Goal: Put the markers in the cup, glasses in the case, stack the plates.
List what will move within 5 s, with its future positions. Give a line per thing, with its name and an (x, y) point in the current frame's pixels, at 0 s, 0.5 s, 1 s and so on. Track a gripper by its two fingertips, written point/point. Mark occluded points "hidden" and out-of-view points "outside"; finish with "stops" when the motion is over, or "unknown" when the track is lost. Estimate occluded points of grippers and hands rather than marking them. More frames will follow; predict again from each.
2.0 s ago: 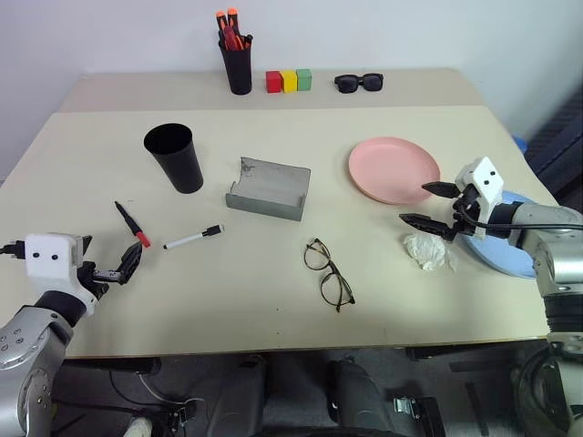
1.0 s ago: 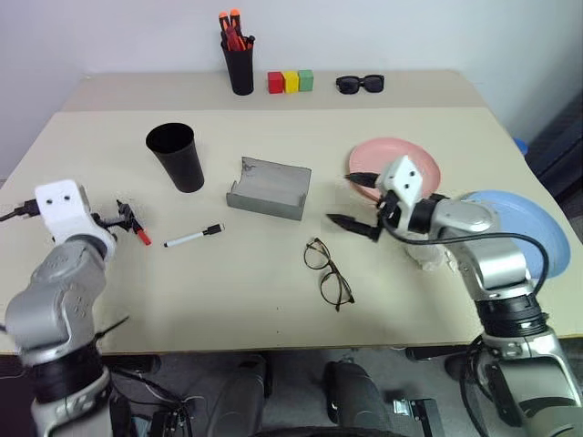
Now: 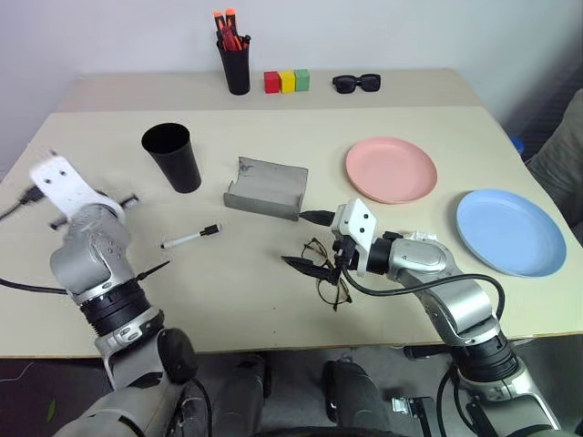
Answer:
black marker with red cap: hidden hidden (147, 75) hidden hidden hidden (159, 155) hidden hidden (162, 152) (162, 152)
white marker with black cap: (193, 238) (193, 238) (193, 238) (193, 238) (192, 238) (189, 237) (183, 220) (157, 137) (143, 89) hidden hidden
left gripper: (94, 204)/(100, 206) (123, 147)/(129, 150) (152, 89)/(159, 94) (141, 91)/(177, 93) (152, 129)/(196, 145) (175, 195)/(193, 204) (183, 218)/(186, 223) (156, 137)/(162, 138) (151, 95)/(162, 98) (201, 119)/(228, 139) (234, 162)/(257, 186)
right gripper: (298, 214)/(281, 257) (302, 181)/(277, 217) (307, 148)/(273, 178) (303, 151)/(271, 182) (312, 165)/(285, 200) (319, 195)/(300, 235) (320, 213)/(306, 256) (303, 199)/(288, 243) (295, 191)/(278, 236) (302, 199)/(288, 244) (314, 206)/(302, 251)

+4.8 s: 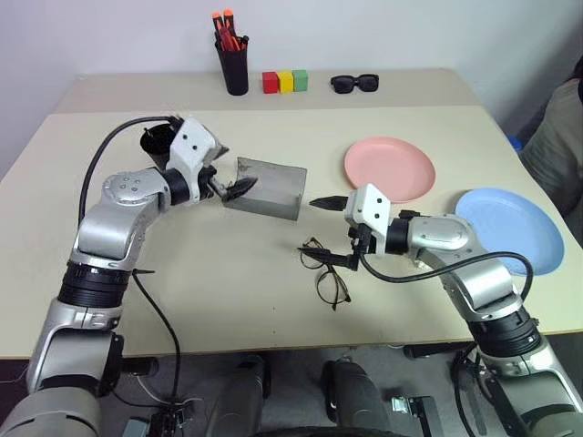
gray glasses case: (268, 189) (258, 188) (253, 194) (251, 227) (246, 240) stops
round-framed eyeglasses: (329, 274) (329, 274) (329, 274) (329, 274) (329, 274) (329, 274) (326, 270) (303, 237) (250, 226) (239, 246) (239, 246)
left gripper: (230, 149)/(258, 178) (241, 180)/(256, 198) (251, 211)/(255, 218) (246, 243)/(248, 253) (246, 237)/(249, 259) (238, 244)/(244, 275) (224, 271)/(231, 303) (195, 264)/(209, 290) (171, 269)/(189, 291) (167, 271)/(187, 292) (211, 207)/(219, 217)
right gripper: (309, 203)/(297, 248) (321, 211)/(309, 256) (331, 217)/(318, 263) (337, 227)/(324, 269) (342, 240)/(325, 270) (339, 251)/(323, 270) (329, 259)/(323, 267) (304, 227)/(302, 233) (252, 215)/(249, 221) (249, 227)/(248, 249) (275, 211)/(270, 250)

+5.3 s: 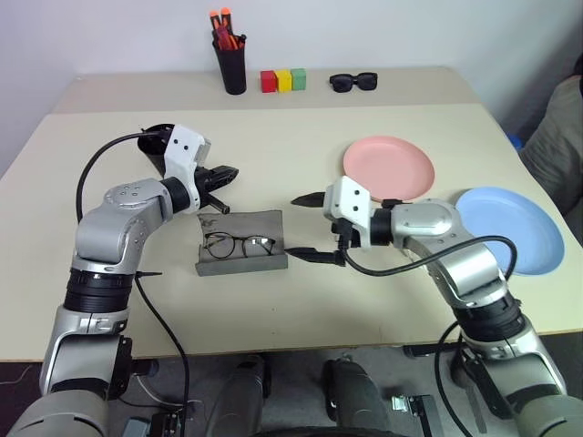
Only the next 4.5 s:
gray glasses case: (246, 240) (244, 246) (247, 254) stops
pink plate: (393, 170) (393, 170) (393, 170) (394, 168) (451, 165) (516, 211) (525, 231) stops
crumpled white tissue: hidden hidden (428, 250) (428, 250) (430, 251) (433, 252) (433, 252) (435, 246) (482, 233) (510, 233)
left gripper: (237, 168)/(239, 172) (240, 209)/(242, 212) (239, 240)/(240, 245) (246, 221)/(248, 224) (286, 236)/(288, 239) (320, 250)/(322, 254) (323, 252)/(324, 256) (321, 252)/(322, 256) (311, 245)/(313, 248) (257, 227)/(258, 231)
right gripper: (291, 202)/(283, 250) (344, 208)/(329, 251) (381, 185)/(356, 212) (382, 190)/(374, 200) (435, 195)/(430, 201) (507, 215)/(488, 241) (471, 230)/(446, 263) (438, 235)/(426, 250) (481, 223)/(476, 227) (479, 188)/(462, 204)

